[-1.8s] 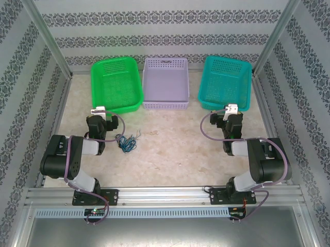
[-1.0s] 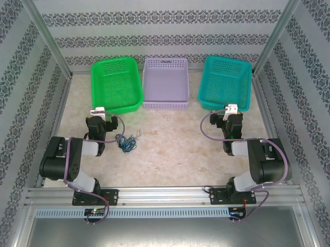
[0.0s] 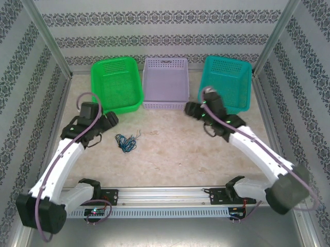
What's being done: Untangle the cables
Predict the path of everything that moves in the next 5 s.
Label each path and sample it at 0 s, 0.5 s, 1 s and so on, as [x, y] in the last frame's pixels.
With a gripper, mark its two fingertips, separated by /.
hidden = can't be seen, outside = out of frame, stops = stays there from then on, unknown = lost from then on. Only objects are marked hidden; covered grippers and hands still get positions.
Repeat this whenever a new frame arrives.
tangled cable bundle: [127, 143] [127, 143] [127, 143] [135, 143] [151, 137] [161, 131] [164, 124] [168, 121] [169, 124] [163, 121] [148, 118]
thin blue cable: [127, 144] [127, 144] [127, 144] [136, 143] [152, 137] [162, 132] [167, 125] [172, 123] [174, 127] [173, 124] [182, 122]
thin blue cable: [126, 144] [126, 144] [126, 144] [135, 144] [151, 138] [161, 132] [165, 126] [169, 123] [170, 126] [164, 123] [148, 120]
robot's left gripper: [99, 126]/[113, 118] [112, 147]/[124, 137] [115, 145]/[125, 137] [120, 144]/[121, 143] [144, 129]/[144, 129] [153, 125]/[153, 124] [154, 123]/[154, 123] [160, 112]/[160, 111] [165, 115]/[165, 115] [152, 103]/[152, 103] [134, 108]/[135, 108]
robot's right gripper: [189, 106]/[201, 109] [161, 136]/[174, 136] [160, 137]/[173, 137] [159, 138]/[172, 138] [155, 129]/[168, 137] [168, 132]/[168, 133] [175, 135]/[175, 139] [193, 106]/[201, 110] [169, 116]/[179, 119] [187, 128]/[188, 128] [202, 127]/[202, 127]

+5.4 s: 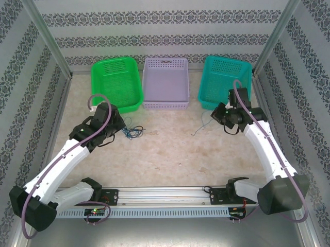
tangled cable bundle: [132, 131] [138, 143] stops
thin blue cable: [204, 123] [194, 118] [179, 120] [172, 123] [171, 124] [171, 125] [171, 124] [169, 125] [163, 139] [162, 130] [161, 121]
thin blue cable: [132, 132] [139, 144] stops
robot's left gripper: [119, 121]/[120, 120] [130, 135]/[139, 128] [151, 128]/[154, 114] [164, 127]/[164, 113] [165, 123]/[165, 111] [164, 124]/[164, 111] [166, 126]/[166, 112] [170, 123]/[171, 112] [153, 108]/[153, 108] [149, 118]/[149, 107] [159, 123]/[159, 108]
robot's right gripper: [214, 116]/[214, 116] [198, 109]/[198, 109] [182, 113]/[182, 113] [172, 114]/[173, 114] [171, 117]/[171, 117] [173, 120]/[174, 120] [176, 117]/[176, 117] [174, 115]/[174, 115] [165, 131]/[166, 131] [170, 123]/[171, 123] [166, 110]/[167, 110]

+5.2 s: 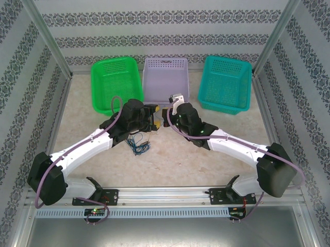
thin blue cable: [161, 117] [160, 125] [150, 119] [137, 108] [125, 98] [124, 97] [124, 95] stops
robot's left gripper: [159, 121]/[159, 109] [156, 115]/[156, 115] [150, 100]/[150, 100] [149, 98]/[149, 98] [133, 75]/[133, 75] [116, 66]/[116, 66] [113, 68]/[115, 68] [105, 73]/[116, 68] [112, 108]/[121, 102] [123, 146]/[132, 137] [130, 143]/[130, 142]
robot's right gripper: [164, 109]/[164, 109] [160, 117]/[160, 117] [150, 120]/[151, 120] [147, 124]/[149, 123] [164, 108]/[169, 109] [167, 109]/[173, 111] [169, 109]/[175, 111] [169, 109]/[175, 111] [163, 122]/[170, 122] [151, 141]/[159, 143] [149, 143]/[149, 143]

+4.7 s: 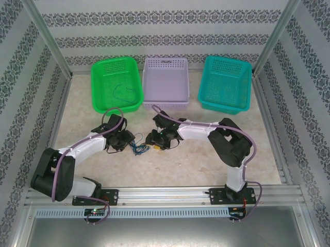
tangled cable bundle: [138, 146] [137, 143] [136, 142] [134, 142] [133, 142] [131, 144] [136, 136] [139, 127] [139, 126] [135, 129] [134, 133]
thin blue cable: [138, 147] [143, 143] [150, 138] [159, 135] [161, 132] [146, 133] [149, 132] [151, 130] [155, 127] [160, 119] [173, 114]
robot's left gripper: [127, 144]/[132, 139] [129, 139]/[129, 139] [122, 142]/[122, 142] [119, 144]/[119, 144] [120, 141]/[120, 141] [117, 144]/[117, 144] [125, 132]/[125, 132] [129, 122]/[129, 122] [130, 119]/[130, 119] [121, 128]/[122, 128] [116, 134]/[117, 134]
robot's right gripper: [148, 144]/[155, 147] [155, 142]/[155, 142] [181, 130]/[181, 131] [209, 122]/[210, 122] [222, 114]/[223, 115] [227, 106]/[227, 106] [175, 125]/[185, 128] [156, 118]/[162, 130] [151, 124]/[152, 126] [193, 103]/[193, 103] [207, 98]/[208, 98]

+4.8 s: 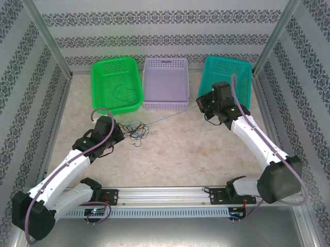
tangled cable bundle: [135, 131] [132, 136] [130, 141] stops
thin blue cable: [165, 118] [185, 109] [190, 103] [175, 105] [162, 114] [152, 116] [148, 112] [148, 113] [151, 114] [160, 107] [165, 112]
robot's left gripper: [120, 132]/[120, 132] [112, 138]/[113, 138] [114, 133]/[126, 125] [122, 105]/[130, 95] [139, 101]/[140, 84] [148, 102]/[144, 84] [154, 100]/[150, 83] [155, 92]/[153, 84] [133, 75]/[133, 75] [138, 76]/[136, 64] [148, 90]/[155, 83]
robot's right gripper: [198, 102]/[198, 102] [220, 83]/[220, 84] [206, 78]/[207, 78] [176, 82]/[177, 82] [160, 89]/[160, 89] [151, 94]/[151, 94] [149, 92]/[149, 92] [148, 92]/[148, 92] [150, 97]/[150, 96] [157, 94]/[158, 93] [164, 102]/[164, 101]

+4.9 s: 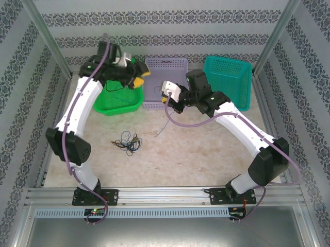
thin blue cable: [164, 111] [167, 116] [166, 118] [163, 118] [146, 90] [120, 32] [115, 45] [115, 76] [117, 90] [120, 93] [120, 93]
robot's left gripper: [143, 81]/[149, 73] [154, 99]/[161, 93] [157, 98]/[158, 98] [153, 87]/[153, 87] [132, 55]/[132, 55] [102, 16]/[102, 16] [96, 22]/[96, 22] [105, 53]/[105, 53] [110, 66]/[112, 64] [97, 65]/[106, 54] [112, 142]/[118, 134]
robot's right gripper: [163, 100]/[163, 99] [162, 108]/[162, 108] [162, 114]/[162, 113] [161, 109]/[161, 109] [151, 108]/[156, 102] [171, 88]/[178, 84] [174, 97]/[181, 95] [172, 99]/[180, 97] [172, 103]/[180, 101] [174, 105]/[182, 104] [162, 126]/[168, 125]

